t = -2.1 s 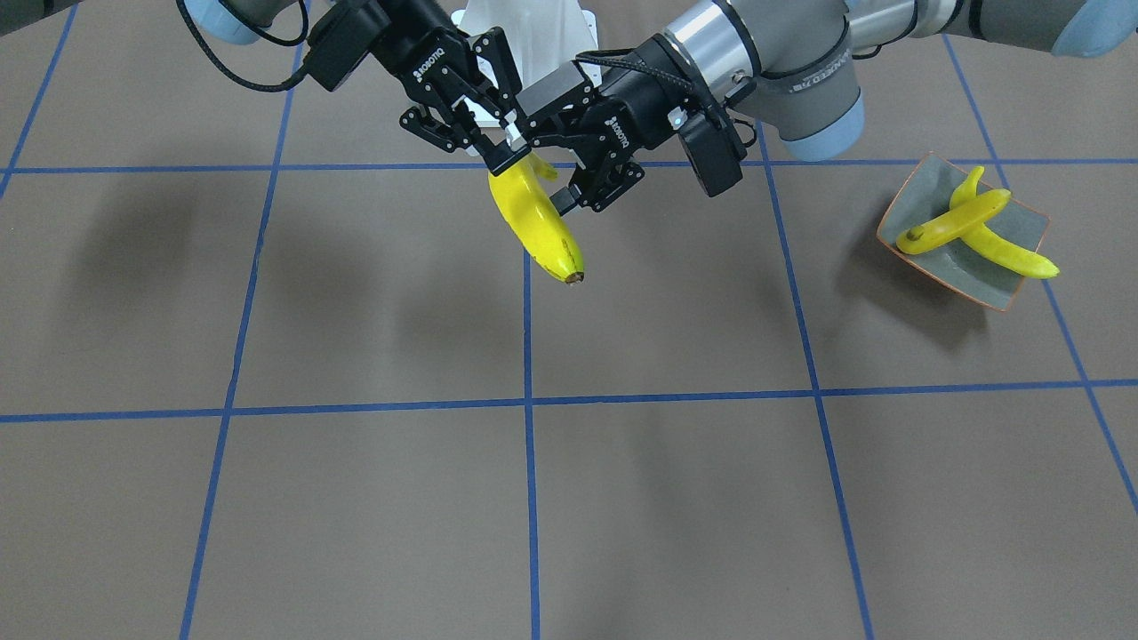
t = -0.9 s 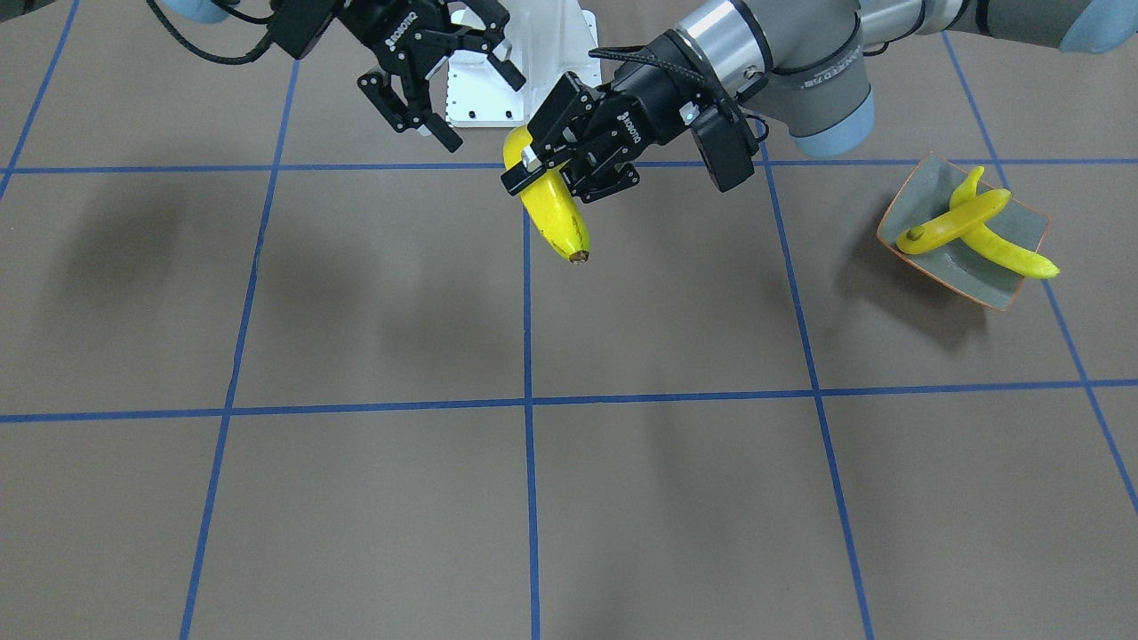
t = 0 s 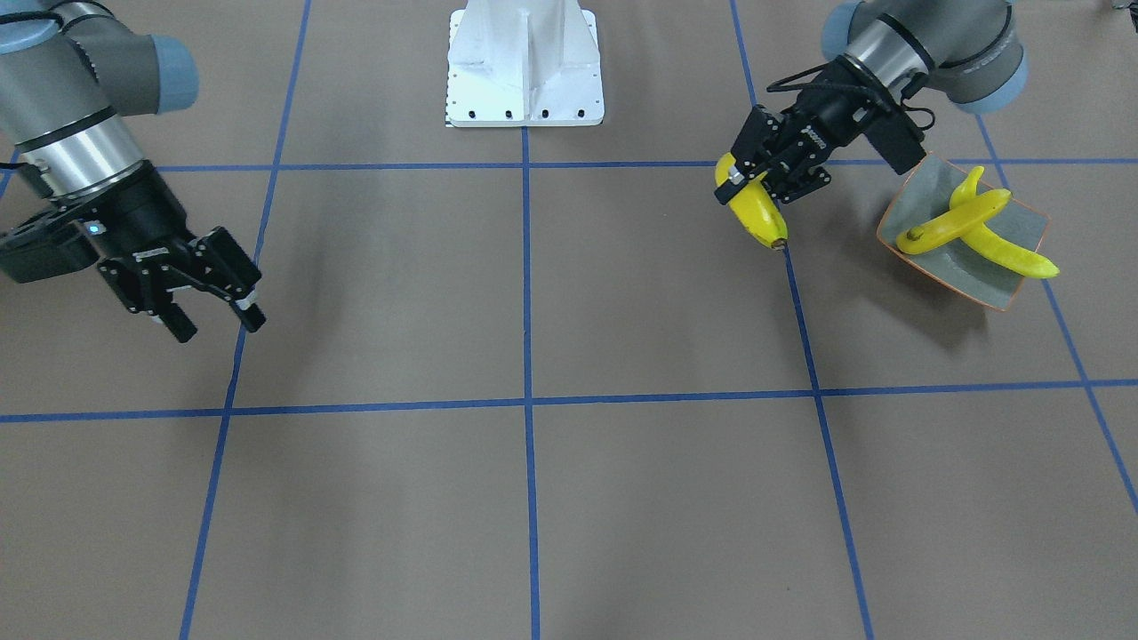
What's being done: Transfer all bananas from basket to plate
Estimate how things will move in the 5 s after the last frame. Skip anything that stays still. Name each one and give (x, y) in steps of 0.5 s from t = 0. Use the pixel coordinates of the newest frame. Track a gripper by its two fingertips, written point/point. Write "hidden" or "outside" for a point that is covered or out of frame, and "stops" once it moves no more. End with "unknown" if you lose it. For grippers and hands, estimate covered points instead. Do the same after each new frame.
yellow banana: (752, 203) (842, 204) (877, 203) (903, 201) (930, 200) (940, 200) stops
robot's left gripper: (731, 214)/(715, 200) (845, 215)/(825, 204) (930, 213)/(907, 203) (965, 223)/(938, 214) (976, 227)/(921, 206) (959, 229)/(898, 202) (923, 236)/(864, 203) (910, 243)/(852, 209) stops
robot's right gripper: (264, 332)/(201, 344) (118, 360)/(50, 367) (26, 391)/outside (12, 394)/outside (10, 395)/outside outside outside outside outside outside outside

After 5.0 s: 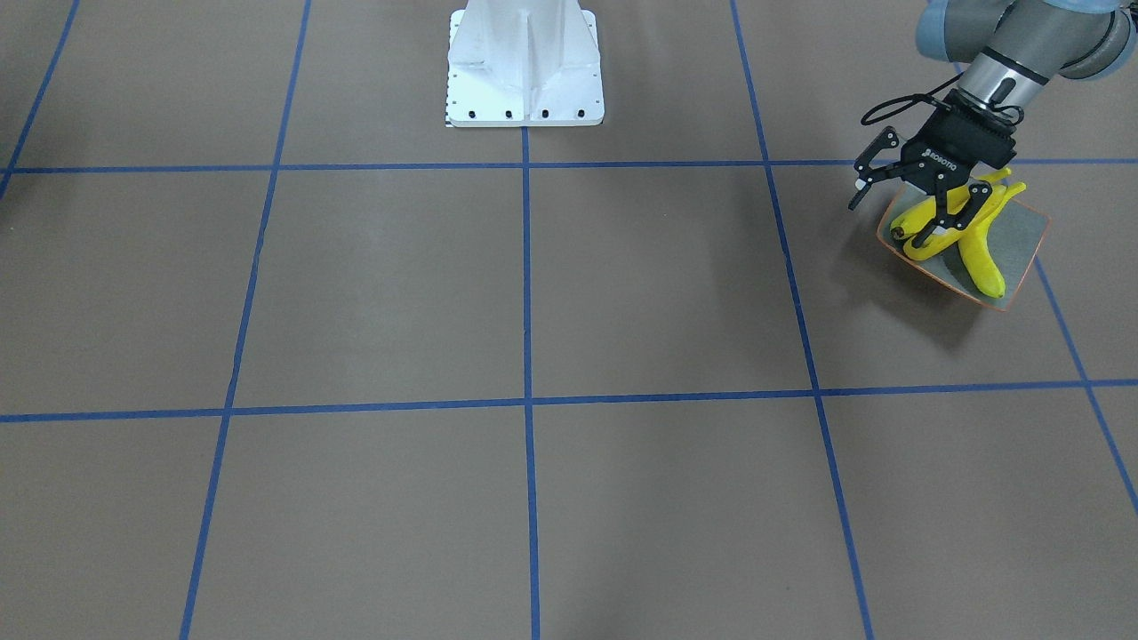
large curved banana: hidden hidden hidden hidden hidden (4, 316) (96, 299) (249, 272) (370, 230) (440, 199) (475, 188)
robot's left gripper: (910, 245)/(852, 210) (910, 245)/(852, 210) (910, 246)/(852, 211) (905, 247)/(848, 213) (857, 257)/(801, 220) (735, 241)/(684, 191) (607, 200)/(559, 138) (564, 183)/(516, 117) (560, 187)/(512, 122) (556, 184)/(508, 121) (550, 181)/(503, 118)
robot's right gripper: outside outside outside outside outside outside (50, 372)/(28, 370) (239, 310)/(215, 313) (360, 241)/(334, 247) (449, 219)/(422, 223) (480, 202)/(452, 207)

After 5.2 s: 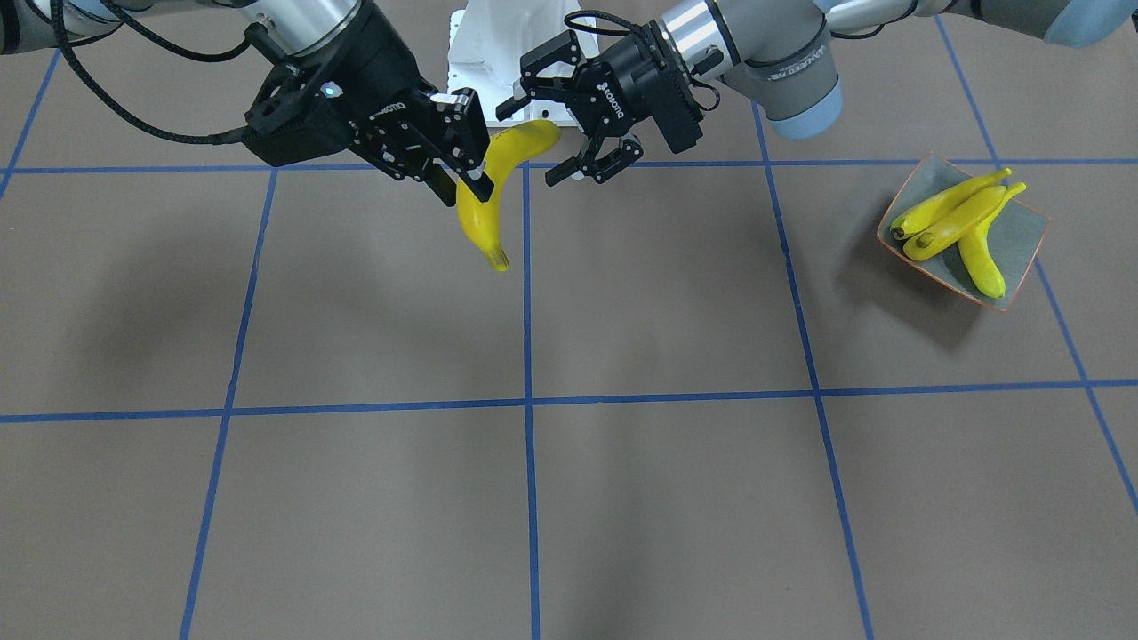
large curved banana: (493, 183) (507, 189) (521, 194) (609, 203) (725, 214) (826, 195) (919, 168) (947, 197) (975, 225) (978, 237) (974, 245)
robot's left gripper: (545, 178)/(501, 118) (524, 156)/(492, 110) (521, 150)/(503, 124) (599, 177)/(582, 153) (722, 197)/(705, 177) (837, 174)/(820, 154) (940, 164)/(926, 145) (994, 182)/(980, 164) (1008, 209)/(994, 192) (1009, 235)/(995, 217) (1017, 247)/(991, 213)
robot's right gripper: (488, 196)/(459, 202) (492, 194)/(463, 200) (488, 191)/(418, 207) (362, 259)/(292, 264) (172, 330)/(97, 327) (86, 368)/(5, 363) outside outside stops

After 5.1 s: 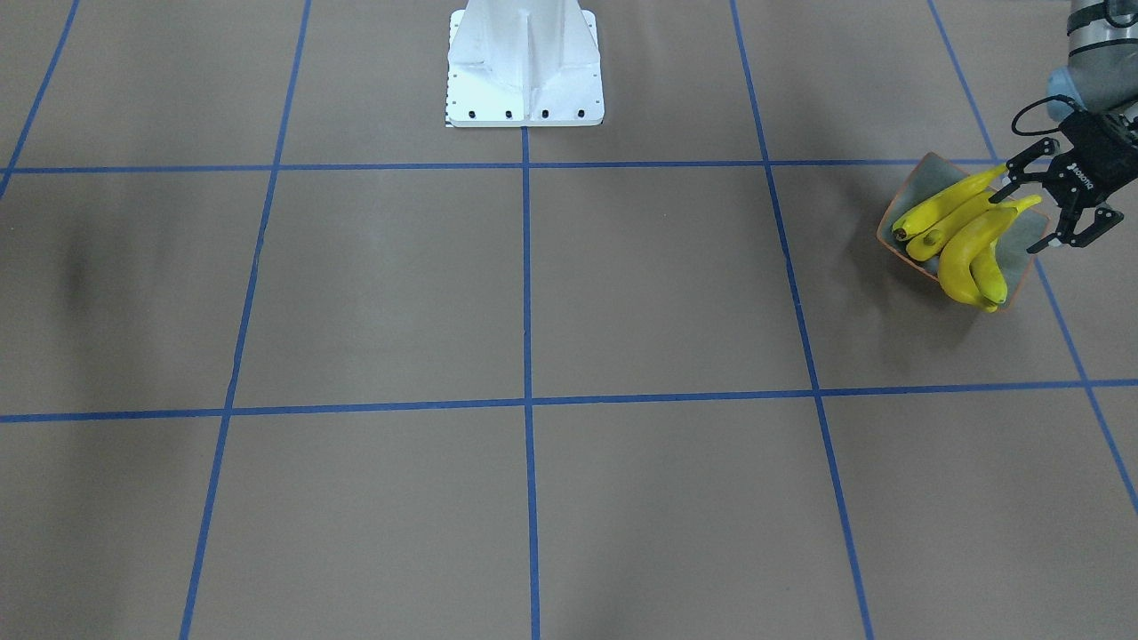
robot's left gripper: (1022, 248)/(991, 208) (1025, 250)/(986, 201) (1071, 282)/(1017, 232) outside/(1084, 264) outside outside outside outside outside outside outside

